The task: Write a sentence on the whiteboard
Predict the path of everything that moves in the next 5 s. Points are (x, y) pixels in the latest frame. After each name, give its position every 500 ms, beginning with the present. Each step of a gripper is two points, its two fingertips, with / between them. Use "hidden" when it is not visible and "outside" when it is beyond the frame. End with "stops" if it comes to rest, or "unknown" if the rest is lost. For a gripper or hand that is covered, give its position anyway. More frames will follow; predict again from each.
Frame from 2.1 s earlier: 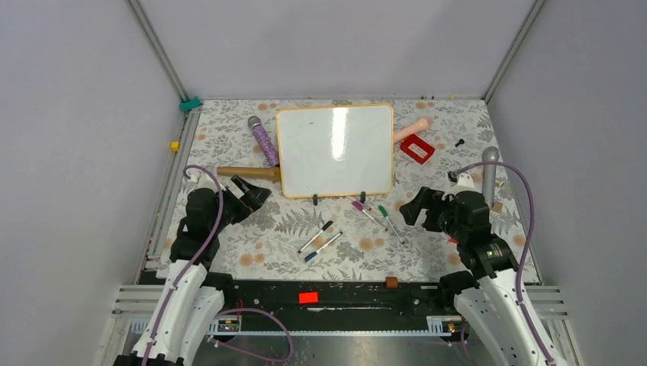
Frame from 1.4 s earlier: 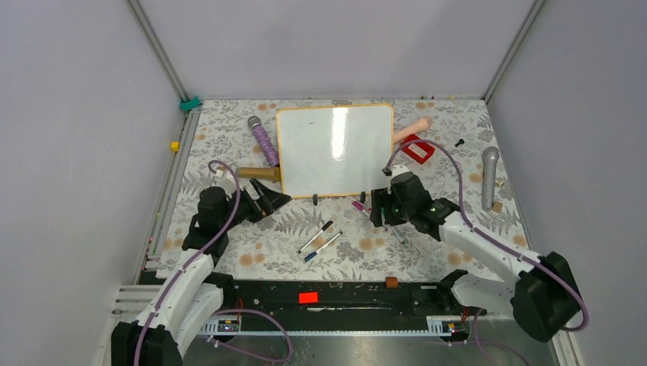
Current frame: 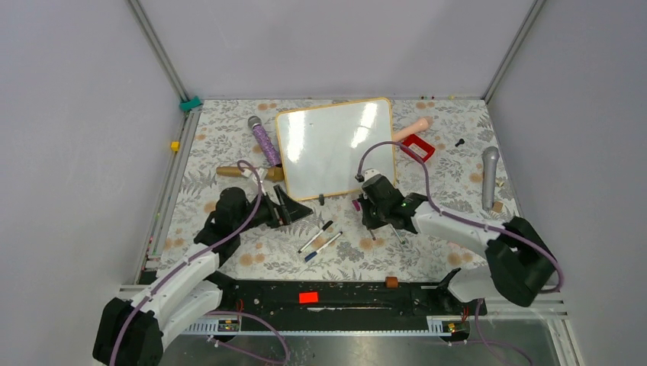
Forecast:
white marker with magenta tip: (366, 221) (358, 226) (350, 230) (347, 231) (349, 227) (349, 202) (345, 194) stops
magenta marker cap: (357, 205) (347, 209) (337, 214) (334, 214) (334, 210) (331, 188) (325, 181) stops
robot's left gripper: (298, 213)/(312, 210) (322, 212)/(333, 209) (327, 211)/(335, 209) (336, 209)/(337, 208) (337, 204)/(337, 204) (332, 182)/(332, 181) (325, 172)/(325, 171) (326, 173)/(326, 173) stops
robot's right gripper: (365, 221)/(365, 221) (352, 227)/(352, 227) (346, 231)/(346, 231) (345, 229)/(345, 229) (336, 223)/(349, 214) (339, 193)/(346, 194) stops

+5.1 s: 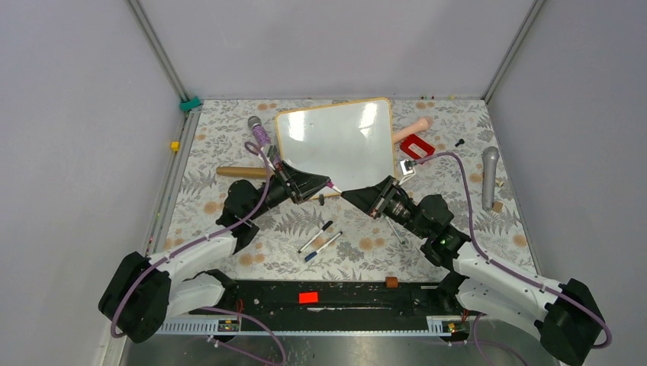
white marker with magenta tip: (348, 196) (362, 205) (376, 212) (381, 213) (382, 212) hidden hidden hidden hidden hidden hidden
magenta marker cap: (329, 183) (296, 178) (279, 204) (271, 221) (278, 220) stops
robot's left gripper: (328, 177)/(327, 176) (296, 171)/(296, 170) (276, 201)/(278, 200) (268, 222)/(269, 221) (263, 220)/(271, 215) (269, 207)/(291, 197) (264, 187)/(286, 181) (266, 171)/(288, 168) (277, 164)/(293, 164) (287, 160)/(300, 162) (293, 159)/(303, 161)
robot's right gripper: (343, 192)/(344, 192) (360, 206)/(360, 206) (375, 209)/(376, 209) (379, 210)/(380, 210) (379, 211)/(381, 211) (380, 208)/(382, 208) (428, 180)/(431, 180) (419, 151)/(421, 151) (402, 141)/(404, 142) (394, 139)/(396, 140) (394, 150)/(396, 151)

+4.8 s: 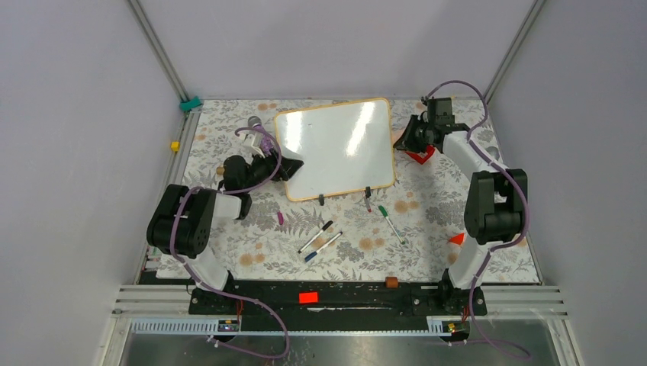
yellow-framed whiteboard: (336, 149) (337, 154) (339, 159) stops
robot's left gripper: (291, 159)/(302, 161) (297, 159)/(306, 160) (305, 163)/(314, 165) (303, 164)/(314, 167) (309, 162)/(319, 163) (309, 165)/(321, 168) (285, 164)/(298, 165) (273, 158)/(281, 158) (271, 155)/(274, 155) (262, 161)/(268, 160) (243, 167)/(261, 161)
robot's right gripper: (394, 146)/(396, 147) (396, 153)/(398, 154) (400, 158)/(402, 159) (424, 152)/(426, 153) (427, 158)/(429, 159) (432, 161)/(434, 162) (438, 176)/(440, 178) (425, 187)/(427, 188) (426, 197)/(428, 198) (422, 207)/(423, 209) (413, 213)/(415, 214)

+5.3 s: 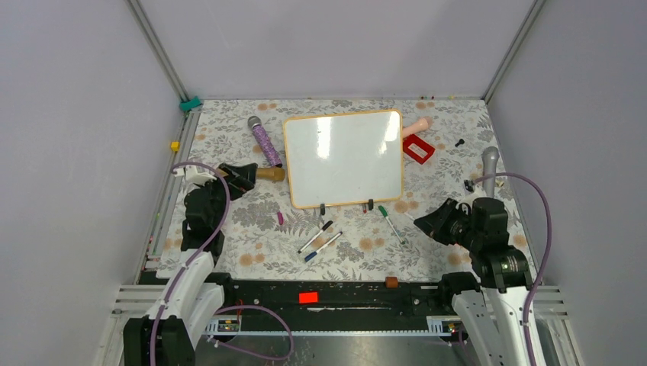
white marker with magenta tip: (422, 224) (423, 199) (425, 173) (422, 170) (419, 166) (416, 164) (413, 163) (406, 164) (390, 163) (372, 158) (359, 150)
robot's left gripper: (236, 173)/(254, 164) (236, 147)/(252, 134) (219, 130)/(237, 116) (244, 126)/(259, 119) (277, 129)/(294, 130) (279, 127)/(298, 130) (286, 132)/(304, 135) (285, 128)/(302, 132) (290, 120)/(297, 123) stops
robot's right gripper: (415, 221)/(417, 222) (416, 196)/(417, 196) (419, 170)/(421, 171) (421, 171)/(423, 171) (415, 168)/(416, 168) (410, 161)/(412, 161) (409, 161)/(411, 161) (408, 162)/(409, 162) (386, 160)/(388, 160) (367, 156)/(369, 156) (353, 148)/(355, 148)

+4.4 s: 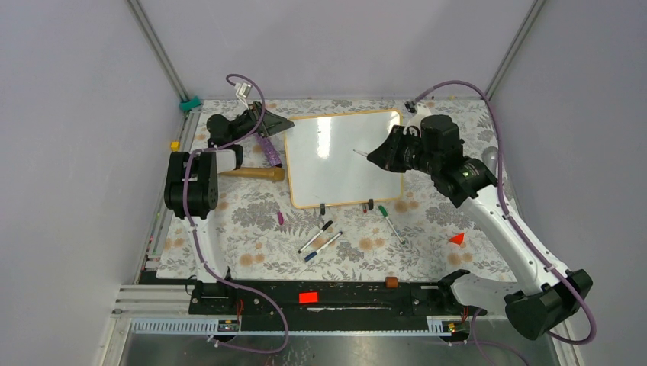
white marker with magenta tip: (374, 159) (361, 151) (345, 149) hidden hidden hidden hidden hidden hidden hidden hidden
robot's right gripper: (369, 157)/(371, 157) (355, 149)/(357, 149) (339, 148)/(342, 147) (328, 144)/(330, 143) (312, 139)/(314, 139) (307, 132)/(309, 132) (303, 131)/(306, 130) (302, 133)/(304, 133) (301, 134)/(304, 133) (302, 135)/(304, 135) (303, 144)/(305, 143)

